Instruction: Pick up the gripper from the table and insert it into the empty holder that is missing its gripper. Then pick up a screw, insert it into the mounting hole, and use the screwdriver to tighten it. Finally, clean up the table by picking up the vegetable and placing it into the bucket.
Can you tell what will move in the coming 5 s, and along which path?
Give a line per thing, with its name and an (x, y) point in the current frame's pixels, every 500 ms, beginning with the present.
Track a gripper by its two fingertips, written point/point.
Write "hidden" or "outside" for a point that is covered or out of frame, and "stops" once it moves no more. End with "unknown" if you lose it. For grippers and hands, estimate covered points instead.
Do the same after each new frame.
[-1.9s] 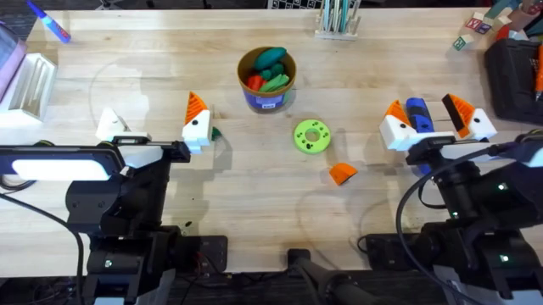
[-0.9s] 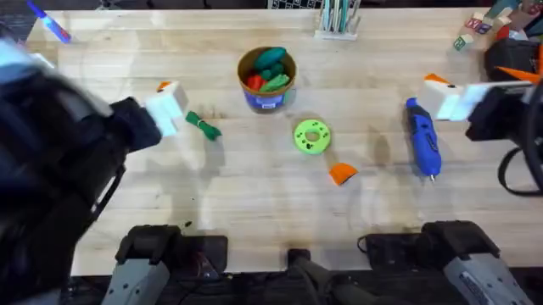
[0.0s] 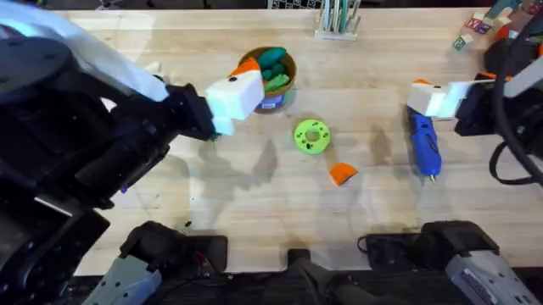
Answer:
orange gripper finger piece: (343, 174) (343, 174) (343, 174) (343, 174) (343, 174) (343, 174) (343, 174) hidden (343, 174) (339, 175) (311, 136)
left gripper: (159, 63)/(253, 58) (167, 80)/(259, 81) (186, 80)/(272, 106) (197, 99)/(274, 127) (201, 107)/(274, 136) (201, 107)/(274, 136) (201, 107)/(274, 136) (201, 107)/(274, 136) (201, 107)/(274, 136) (201, 107)/(274, 136) (209, 110)/(279, 144)
right gripper: (414, 81)/(480, 73) (414, 81)/(480, 73) (414, 81)/(480, 73) (414, 81)/(480, 73) (414, 81)/(480, 73) (397, 91)/(450, 83) (336, 169)/(378, 139) (332, 175)/(356, 140) (339, 180)/(355, 148) (339, 178)/(341, 171) (310, 139)/(310, 133)

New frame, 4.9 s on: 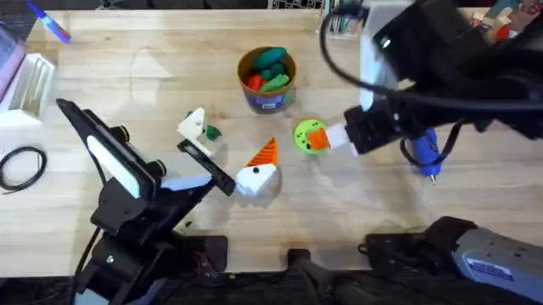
orange gripper finger piece: (322, 138) (266, 126) (244, 136) (238, 130) (230, 127) (222, 125) (228, 125) (234, 126) (237, 131) (241, 136) (252, 145)
left gripper: (203, 108)/(275, 137) (233, 119)/(295, 173) (231, 117)/(294, 169) (224, 114)/(288, 161) (216, 111)/(283, 151) (207, 108)/(277, 143) (214, 110)/(282, 151) (221, 112)/(287, 158) (227, 115)/(290, 165) (238, 122)/(294, 175) (267, 141)/(300, 196)
right gripper: (322, 141)/(322, 136) (262, 130)/(260, 125) (240, 147)/(238, 141) (234, 141)/(232, 136) (226, 139)/(223, 133) (217, 137)/(215, 131) (224, 138)/(221, 132) (229, 138)/(227, 133) (229, 140)/(230, 140) (232, 138)/(237, 142) (244, 128)/(259, 128)

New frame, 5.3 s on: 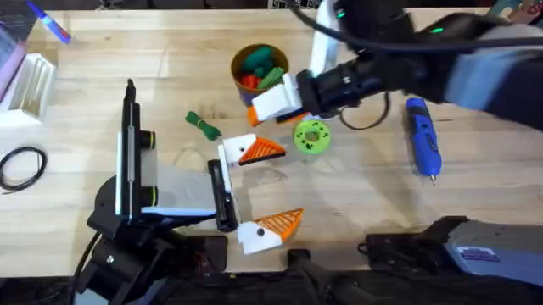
orange gripper finger piece: (259, 150) (246, 137) (242, 136) stops
left gripper: (285, 152)/(303, 208) (271, 133)/(299, 180) (266, 130)/(295, 174) stops
right gripper: (252, 121)/(272, 119) (308, 119)/(318, 112) (299, 153)/(311, 137) (302, 153)/(315, 138) (305, 151)/(314, 140) (302, 146)/(305, 142) (272, 137)/(275, 133) (243, 128)/(245, 125) (224, 132)/(227, 129) stops

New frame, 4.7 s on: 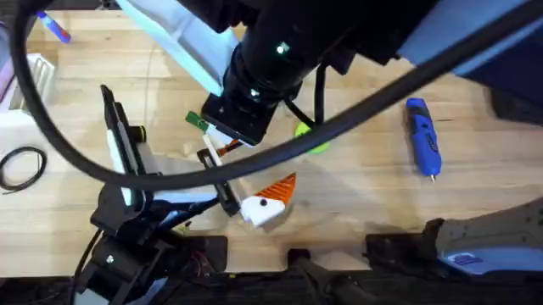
orange gripper finger piece: (242, 136) (242, 136) (242, 136) (242, 136) (242, 136) (242, 137) (251, 148) (256, 154) stops
small black screw: hidden hidden hidden hidden (226, 135) (226, 136) (233, 148) (237, 156) stops
left gripper: (266, 130)/(296, 173) (266, 130)/(296, 173) (266, 130)/(296, 173) (266, 130)/(296, 173) (266, 130)/(296, 173) (267, 131)/(295, 171) (274, 141)/(286, 158) (278, 147)/(280, 149) stops
right gripper: (224, 136)/(227, 132) (224, 136)/(227, 133) (224, 136)/(227, 133) (217, 145)/(236, 124) (227, 112)/(250, 79) (271, 112)/(299, 79) (303, 130)/(334, 98) (347, 115)/(385, 99) (399, 96)/(446, 100) (390, 121)/(439, 121) (390, 130)/(434, 129)

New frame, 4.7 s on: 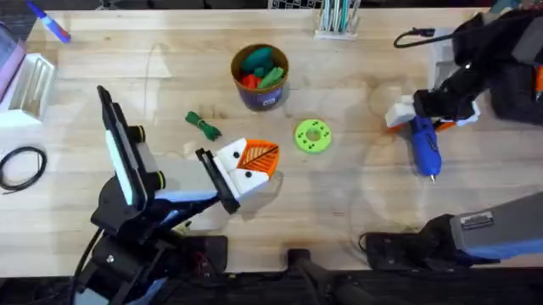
blue electric screwdriver: (423, 138) (421, 138) (419, 137) (417, 136) (406, 100) (395, 64) (310, 57) (243, 63) (235, 67) (233, 69) (229, 68)
right gripper: (387, 131)/(436, 130) (393, 129)/(433, 128) (399, 127)/(429, 127) (405, 125)/(426, 126) (398, 83)/(415, 80) (392, 41)/(404, 33) (298, 31)/(311, 16) (221, 46)/(230, 29) (211, 56)/(218, 41) (209, 58)/(217, 43) (205, 56)/(213, 42)

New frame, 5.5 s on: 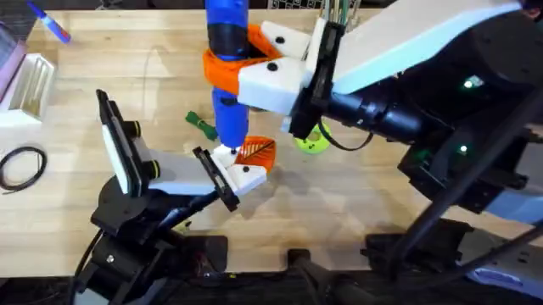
orange gripper finger piece: (252, 150) (252, 149) (252, 149) (250, 147) (241, 139) (219, 128) (176, 115) hidden hidden hidden hidden
small black screw: (233, 152) (233, 151) (233, 151) (232, 149) (224, 138) (201, 127) (154, 115) hidden hidden hidden hidden
blue electric screwdriver: (229, 68) (245, 40) (300, 36) hidden hidden hidden (367, 91) stops
green toy vegetable bundle: (204, 126) (204, 126) (204, 126) (204, 126) (204, 126) (204, 126) (204, 126) (204, 126) (211, 110) (224, 83) (238, 56)
left gripper: (274, 140)/(276, 142) (273, 139)/(275, 141) (273, 139)/(275, 141) (272, 137)/(277, 144) (264, 129)/(286, 154) (241, 119)/(278, 147) (195, 105)/(245, 113) (178, 84)/(230, 94) (187, 68)/(230, 78) (208, 56)/(236, 61) (230, 45)/(243, 43)
right gripper: (204, 56)/(212, 42) (224, 14)/(234, 0) (296, 44)/(306, 26) (360, 99)/(363, 72) (350, 109)/(366, 69) (343, 103)/(371, 63) (340, 73)/(379, 51) (337, 68)/(377, 50) stops

